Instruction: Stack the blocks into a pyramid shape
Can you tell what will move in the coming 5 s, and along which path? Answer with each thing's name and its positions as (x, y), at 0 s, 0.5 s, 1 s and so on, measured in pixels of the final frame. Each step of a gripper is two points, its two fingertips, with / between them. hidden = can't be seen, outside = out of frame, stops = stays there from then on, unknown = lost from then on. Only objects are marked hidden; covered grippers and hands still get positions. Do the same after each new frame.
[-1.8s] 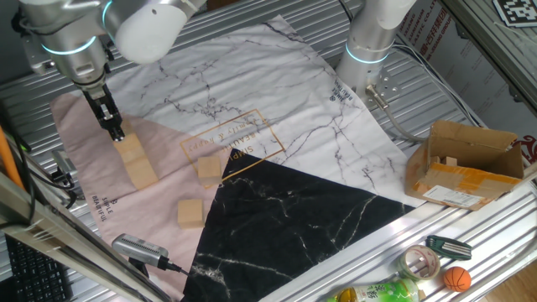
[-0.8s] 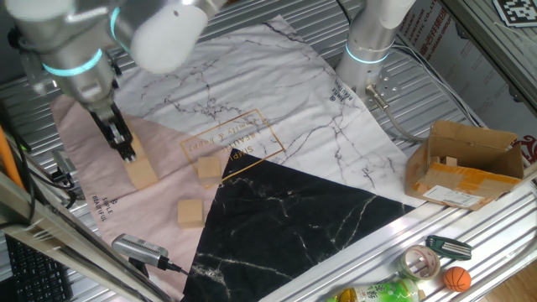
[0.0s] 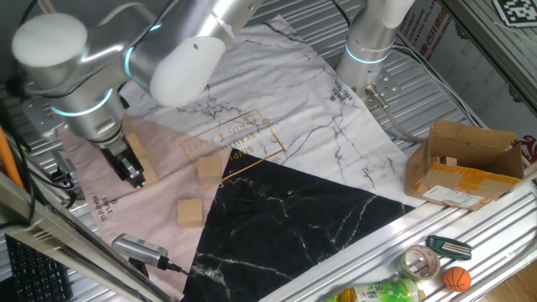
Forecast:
gripper: (140, 183)/(130, 171) (139, 184)/(131, 177) (137, 183)/(132, 178) (134, 182)/(133, 180) (134, 181)/(134, 181) (135, 179)/(135, 179) (133, 181)/(133, 181) (141, 183)/(141, 183) (162, 185)/(162, 185) (176, 181)/(176, 181) (188, 170)/(188, 170)

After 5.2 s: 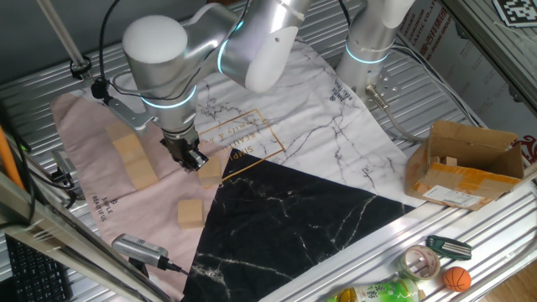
gripper: (189, 168)/(189, 168) (188, 170)/(188, 170) (201, 172)/(201, 172) (211, 168)/(211, 168) (217, 165)/(212, 166) (223, 165)/(208, 166) (222, 167)/(208, 164) (220, 168)/(208, 160) (213, 162)/(206, 152) (206, 159)/(203, 144) (198, 165)/(195, 147)

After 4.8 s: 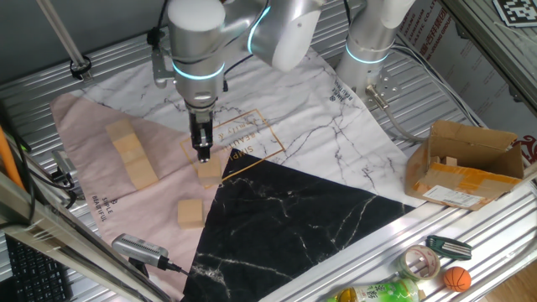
gripper: (204, 160)/(200, 143) (197, 166)/(194, 144) (199, 170)/(195, 146) (202, 174)/(198, 150) stops

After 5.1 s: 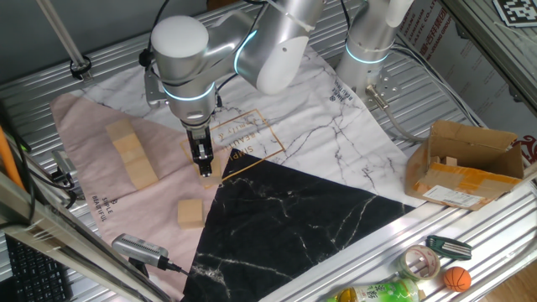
gripper: (206, 175)/(202, 151) (207, 177)/(203, 154) (207, 179)/(203, 155) (208, 180)/(203, 156) (208, 181)/(204, 157) stops

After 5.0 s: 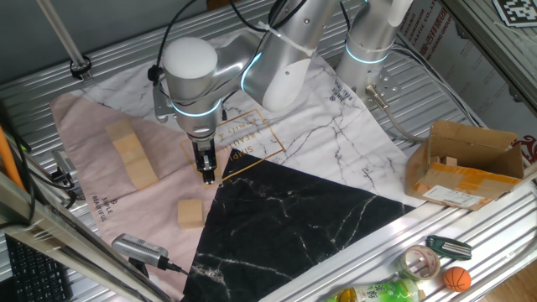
wooden cube: (209, 171) (208, 168) (205, 168) (193, 170) (181, 172) (169, 174) (159, 177) (154, 177) (153, 175) (148, 170) (148, 167)
gripper: (208, 179)/(204, 161) (206, 174)/(202, 156) (204, 173)/(197, 155) (192, 176)/(182, 158) (181, 173)/(168, 157) (171, 178)/(155, 164) (168, 177)/(147, 171) (168, 174)/(144, 176) (166, 170)/(144, 178) (161, 162)/(139, 172) (159, 158)/(137, 168)

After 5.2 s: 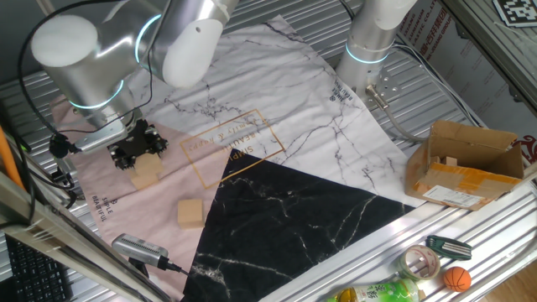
wooden cube: (148, 165) (146, 163) (143, 162) (143, 161) (142, 160) (140, 160) stops
gripper: (159, 157)/(137, 168) (157, 156)/(136, 167) (154, 155)/(133, 166) (153, 154)/(132, 165) (152, 154)/(131, 165) (151, 153)/(130, 163) stops

